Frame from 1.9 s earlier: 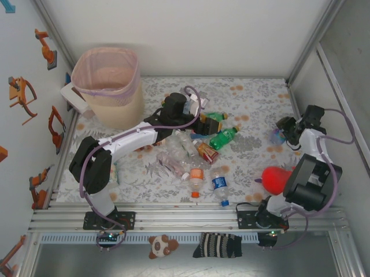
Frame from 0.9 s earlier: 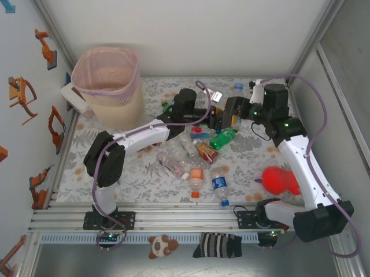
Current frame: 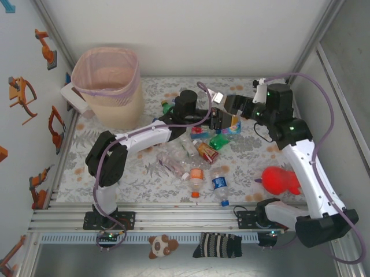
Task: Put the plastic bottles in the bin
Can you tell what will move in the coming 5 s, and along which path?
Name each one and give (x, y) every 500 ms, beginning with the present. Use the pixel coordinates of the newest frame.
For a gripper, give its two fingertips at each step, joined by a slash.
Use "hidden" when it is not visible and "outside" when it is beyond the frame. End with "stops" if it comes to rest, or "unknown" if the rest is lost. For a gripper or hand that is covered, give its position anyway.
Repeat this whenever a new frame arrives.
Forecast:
clear bottle with multicoloured label: (232, 117) (212, 107) (160, 74) (124, 59) hidden hidden hidden hidden hidden hidden hidden
robot's left gripper: (234, 119)/(237, 122) (217, 111)/(221, 113) (163, 73)/(170, 75) (117, 56)/(128, 57) (116, 76)/(126, 77) (123, 89)/(134, 90) (121, 86)/(134, 87) (113, 69)/(128, 71) (110, 73)/(125, 74) (115, 90)/(128, 90) (113, 98)/(126, 97)
robot's right gripper: (227, 99)/(244, 103) (238, 98)/(257, 102) (239, 100)/(260, 103) (239, 100)/(260, 103) (240, 102)/(261, 105) (239, 103)/(260, 107) (239, 105)/(259, 108) (234, 120)/(250, 122) (221, 151)/(236, 151) (210, 177)/(227, 174) (210, 181)/(225, 178)

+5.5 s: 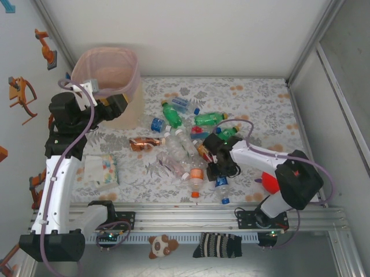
clear bottle with blue label and cap: (221, 184) (224, 159) (221, 139) (208, 132) (202, 131) (200, 133) (197, 132) (175, 112) (141, 79) (114, 67) (112, 76)
robot's left gripper: (113, 99)/(125, 96) (129, 97)/(139, 93) (155, 105)/(164, 103) (177, 117)/(186, 115) (193, 129)/(200, 129) (203, 134)/(207, 134) (200, 132)/(205, 132) (180, 110)/(186, 110) (142, 75)/(151, 77) (108, 56)/(120, 61) (109, 76)/(119, 79)
robot's right gripper: (213, 178)/(224, 175) (215, 151)/(227, 147) (210, 139)/(216, 126) (202, 143)/(195, 136) (198, 143)/(189, 139) (196, 145)/(187, 141) (204, 151)/(188, 144) (202, 154)/(203, 130) (201, 136)/(223, 123) stops

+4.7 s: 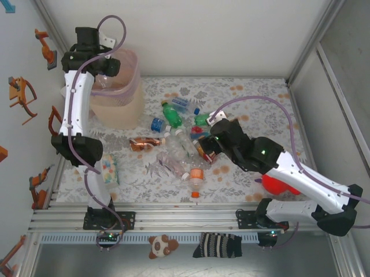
clear bottle with blue label and cap: (107, 69) (114, 80) (114, 88) (113, 94) (113, 94) hidden hidden hidden (113, 94) stops
clear bottle with orange label and cap: (197, 178) (197, 178) (197, 178) (197, 178) (197, 178) (197, 178) (197, 178) (196, 178) (203, 172) (203, 155) (203, 136)
robot's left gripper: (104, 63)/(115, 67) (112, 84)/(122, 86) (113, 92)/(126, 93) (112, 84)/(126, 85) (109, 67)/(124, 67) (111, 76)/(125, 76) (114, 85)/(126, 85) (116, 89)/(127, 88) (126, 90)/(136, 90) (140, 89)/(148, 90) (166, 95)/(171, 103)
robot's right gripper: (203, 136)/(225, 125) (201, 137)/(223, 126) (200, 136)/(221, 126) (198, 139)/(216, 132) (194, 157)/(210, 155) (191, 165)/(208, 165) (191, 166)/(206, 168) (191, 166)/(203, 169) (197, 160)/(209, 162) (199, 134)/(212, 132) (202, 116)/(216, 109)

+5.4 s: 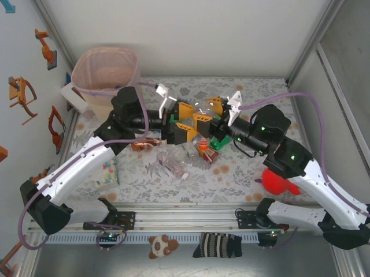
clear bottle with orange label and cap: (203, 120) (202, 117) (202, 117) (202, 117) (182, 97) (131, 67) (99, 59) (95, 62) hidden hidden hidden
robot's left gripper: (196, 114)/(196, 132) (205, 124)/(202, 142) (205, 125)/(204, 139) (204, 122)/(204, 135) (178, 100)/(185, 108) (125, 70)/(136, 74) (91, 62)/(105, 63) (95, 75)/(107, 77) (99, 93)/(113, 95) (99, 87)/(114, 89) (104, 66)/(120, 71)
robot's right gripper: (194, 114)/(205, 103) (194, 112)/(204, 100) (194, 112)/(203, 100) (193, 114)/(209, 97) (213, 110)/(233, 96) (215, 111)/(236, 98) (213, 112)/(233, 98) (212, 112)/(232, 98) (211, 114)/(231, 101) (213, 114)/(234, 101) (214, 114)/(235, 102)

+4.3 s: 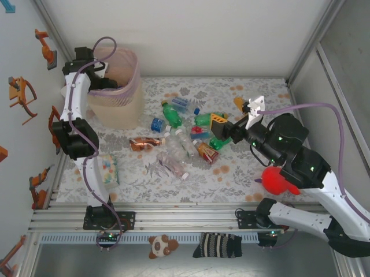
brown coffee bottle: (146, 144) (146, 144) (146, 144) (146, 144) (146, 144) (146, 144) (146, 144) (146, 143) (144, 133) (140, 106) (126, 71)
robot's left gripper: (98, 89)/(113, 91) (100, 75)/(116, 78) (120, 73)/(133, 83) (136, 116)/(143, 131) (140, 128)/(144, 145) (143, 136)/(146, 152) (143, 140)/(146, 152) (143, 140)/(146, 150) (142, 133)/(145, 143) (141, 112)/(147, 122) (125, 70)/(136, 79)
robot's right gripper: (212, 114)/(233, 101) (214, 114)/(235, 102) (212, 114)/(233, 102) (206, 115)/(227, 102) (202, 116)/(223, 102) (205, 116)/(226, 102) (208, 115)/(229, 102) (208, 115)/(229, 102) (205, 114)/(226, 101) stops

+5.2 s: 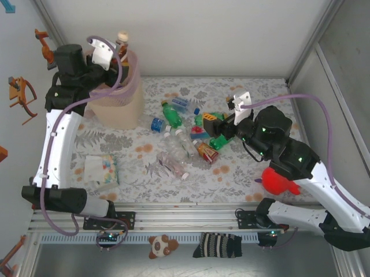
brown coffee bottle: (119, 58) (110, 51) (114, 69) (114, 83) (113, 88) (109, 92) stops
robot's left gripper: (114, 58)/(126, 65) (104, 52)/(116, 56) (109, 73)/(119, 75) (111, 92)/(122, 93) (110, 94)/(125, 95) (108, 86)/(124, 87) (109, 68)/(124, 69) (112, 74)/(126, 76) (116, 93)/(129, 94) (116, 100)/(128, 101) (116, 103)/(128, 104)
robot's right gripper: (205, 113)/(225, 100) (208, 114)/(229, 101) (214, 114)/(235, 102) (212, 114)/(233, 102) (209, 114)/(230, 102) (210, 115)/(232, 104) (207, 116)/(229, 107) (213, 116)/(232, 117) (205, 139)/(218, 136) (188, 142)/(199, 137) (182, 141)/(191, 137)

